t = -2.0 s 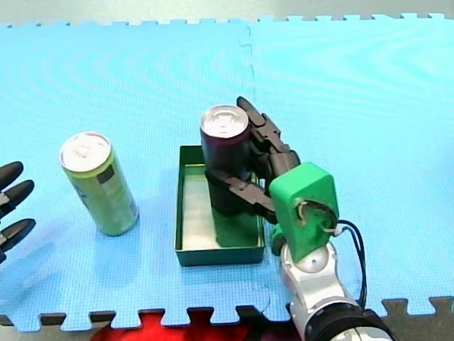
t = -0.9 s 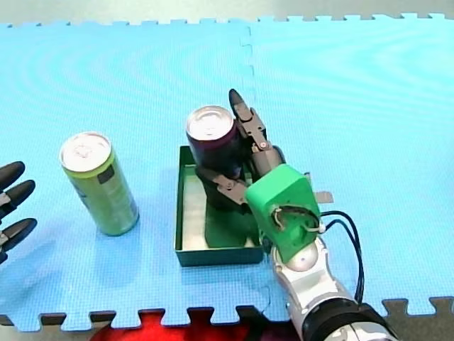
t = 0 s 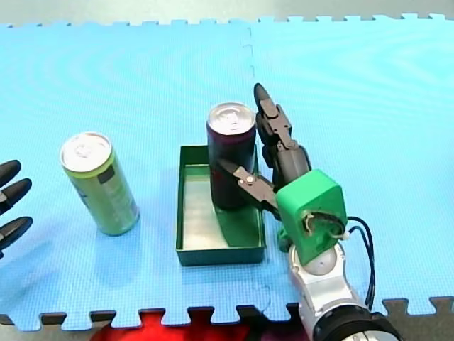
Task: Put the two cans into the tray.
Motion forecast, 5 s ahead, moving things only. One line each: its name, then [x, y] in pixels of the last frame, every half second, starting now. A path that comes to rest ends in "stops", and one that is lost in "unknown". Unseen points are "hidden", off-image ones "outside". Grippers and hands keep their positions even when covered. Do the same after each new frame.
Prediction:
robot's left hand: [25, 207] [25, 206] [26, 206] [29, 204] [29, 204] [30, 205] [30, 206] [54, 203] [70, 199] [69, 211] [65, 223]
robot's right hand: [234, 139] [236, 141] [243, 148] [252, 181] [258, 195] [313, 164] [322, 157] [337, 161] [340, 161] [343, 162] [346, 161]

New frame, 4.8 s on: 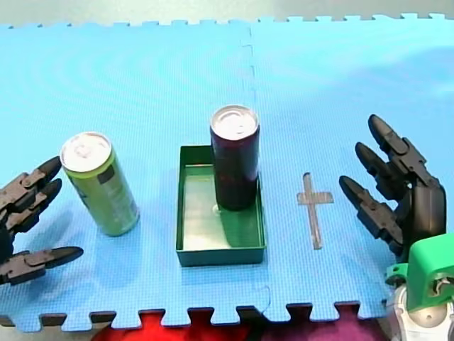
robot's left hand: [67, 221] [63, 222] [64, 215] [76, 203] [93, 201] [94, 205] [89, 213] [91, 207] [90, 199] [94, 189] [102, 185]
robot's right hand: [344, 161] [347, 162] [345, 164] [346, 168] [347, 169] [349, 169] [349, 169] [348, 171] stops

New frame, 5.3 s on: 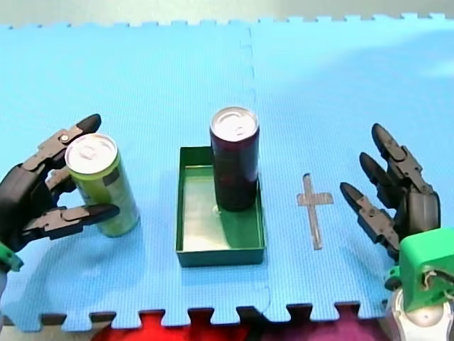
lime green can: [103, 185] [107, 183] [109, 183] [109, 176] [104, 169] [101, 174] [102, 169] [110, 154] [124, 152] [141, 149] [159, 146]
robot's left hand: [107, 179] [114, 180] [117, 183] [122, 178] [122, 168] [119, 174] [121, 160] [133, 153] [146, 154] [166, 152] [187, 150]
robot's right hand: [346, 171] [346, 171] [350, 172] [350, 172] [352, 171] [354, 171] [352, 172] [347, 175] [345, 177] [343, 178] [340, 180]

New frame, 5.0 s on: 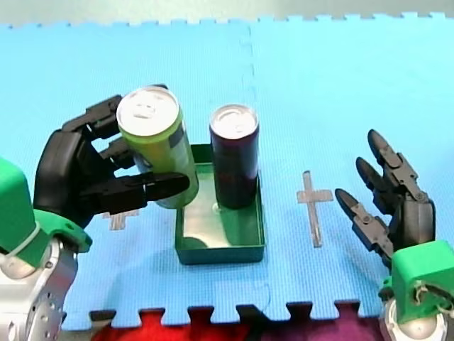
lime green can: [159, 146] [178, 155] [198, 162] [198, 170] [197, 174] [194, 178] [195, 183] [195, 187] [196, 197] stops
robot's left hand: [187, 150] [207, 157] [224, 167] [224, 172] [223, 176] [220, 180] [216, 183] [217, 190] [217, 202] stops
robot's right hand: [340, 180] [338, 180] [343, 174] [344, 173] [347, 174] stops

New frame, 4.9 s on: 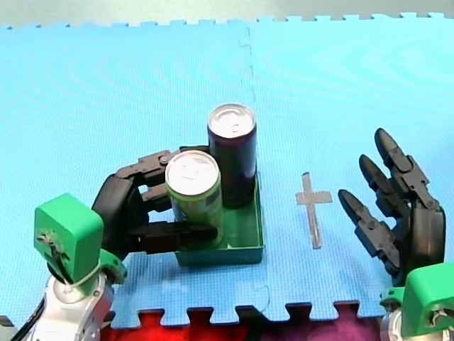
robot's left hand: [215, 202] [215, 203] [214, 205] [208, 206] [201, 204] [175, 206] [161, 208] [118, 190] [80, 166] [113, 163] [128, 162]
robot's right hand: [347, 177] [346, 176] [347, 176] [348, 176] [349, 177] [349, 179] [349, 179] [350, 179] [351, 177] [315, 180] [308, 180]

